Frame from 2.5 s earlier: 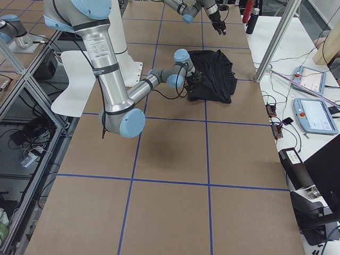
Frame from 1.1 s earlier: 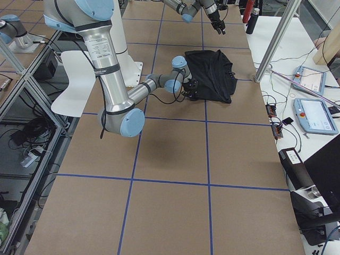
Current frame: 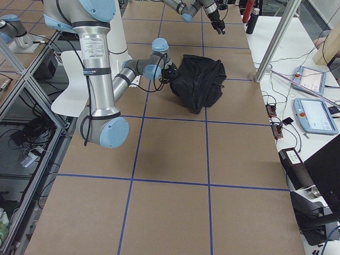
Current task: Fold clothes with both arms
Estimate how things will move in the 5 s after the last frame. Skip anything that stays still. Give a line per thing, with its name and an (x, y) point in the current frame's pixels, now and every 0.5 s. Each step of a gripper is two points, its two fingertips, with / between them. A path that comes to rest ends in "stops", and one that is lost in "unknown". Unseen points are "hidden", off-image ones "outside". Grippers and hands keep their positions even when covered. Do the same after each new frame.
black garment: (198, 82) (190, 81) (181, 80) (176, 80) (176, 80) (176, 80) (177, 79) (181, 78) (190, 76) (194, 75) (194, 75)
robot's left gripper: (220, 34)/(224, 34) (220, 33)/(224, 33) (215, 33)/(218, 33) (196, 43)/(199, 44) (186, 50)/(189, 53) (185, 54)/(188, 57) (188, 55)/(189, 56) (199, 51)/(199, 51) (219, 53)/(219, 53) (222, 49)/(224, 51) (209, 36)/(211, 39)
robot's right gripper: (172, 84)/(172, 85) (143, 67)/(142, 68) (152, 62)/(143, 67) (175, 63)/(164, 70) (185, 69)/(174, 76) (185, 70)/(174, 77) (185, 71)/(174, 78) (185, 71)/(174, 78) (185, 71)/(174, 78) (185, 64)/(175, 72) (176, 63)/(170, 72)

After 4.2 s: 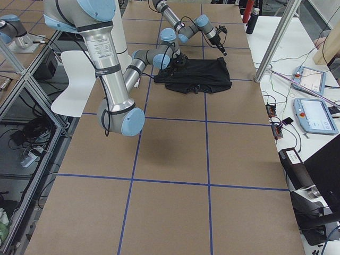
robot's left gripper: (224, 53)/(225, 55) (215, 42)/(217, 45) (207, 34)/(209, 37) stops
robot's right gripper: (185, 69)/(174, 76) (183, 62)/(173, 71) (170, 64)/(167, 73) (164, 69)/(166, 73) (164, 71)/(165, 74) (165, 72)/(166, 75) (165, 74)/(165, 74) (165, 78)/(165, 78) (164, 84)/(164, 84) (164, 81)/(165, 85) (168, 78)/(165, 83)

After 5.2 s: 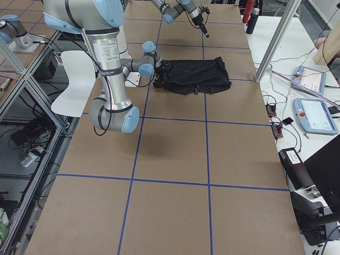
robot's left gripper: (206, 34)/(208, 37) (206, 34)/(208, 37) (206, 34)/(208, 37) (206, 34)/(208, 37) (205, 33)/(207, 37) (205, 33)/(207, 37) (205, 33)/(207, 37) (204, 35)/(207, 37) (185, 44)/(190, 43) (165, 55)/(172, 53) (156, 59)/(161, 59)
robot's right gripper: (169, 79)/(165, 84) (168, 83)/(164, 88) (165, 83)/(161, 88) (166, 84)/(163, 89) (168, 86)/(165, 89) (168, 85)/(164, 89) (167, 86)/(167, 86) (166, 82)/(166, 83) stops

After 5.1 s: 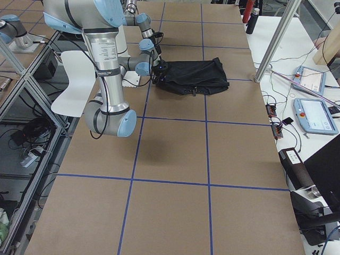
black garment: (192, 77) (192, 77) (192, 77) (192, 77) (192, 77) (192, 76) (193, 75) (193, 74) (195, 74) (197, 74) (199, 74)
robot's left gripper: (155, 59)/(160, 59) (154, 60)/(158, 60) (154, 61)/(158, 61) (156, 62)/(156, 62) (155, 58)/(156, 58) (152, 44)/(153, 44) (165, 36)/(165, 36) (181, 37)/(181, 37) (199, 42)/(200, 42) (217, 47)/(220, 46) (218, 43)/(225, 42)
robot's right gripper: (164, 81)/(164, 81) (164, 81)/(164, 81) (164, 81)/(164, 81) (164, 81)/(164, 81) (164, 81)/(164, 81) (160, 77)/(160, 77) (174, 68)/(173, 69) (188, 70)/(188, 71) (199, 74)/(198, 75) (218, 82)/(216, 84) (227, 75)/(220, 84)

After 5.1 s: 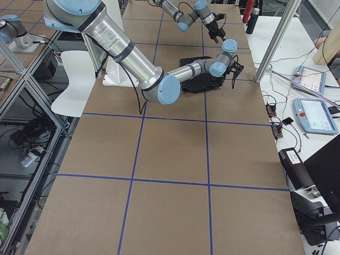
robot's left gripper: (218, 43)/(224, 42) (207, 31)/(210, 32) (204, 14)/(201, 18) outside/(194, 3) outside outside stops
robot's right gripper: (227, 75)/(220, 84) (223, 87)/(218, 98) (216, 99)/(216, 111) (201, 117)/(202, 130) (187, 137)/(189, 152) (183, 139)/(186, 156) (187, 140)/(189, 157) (191, 139)/(194, 156) stops

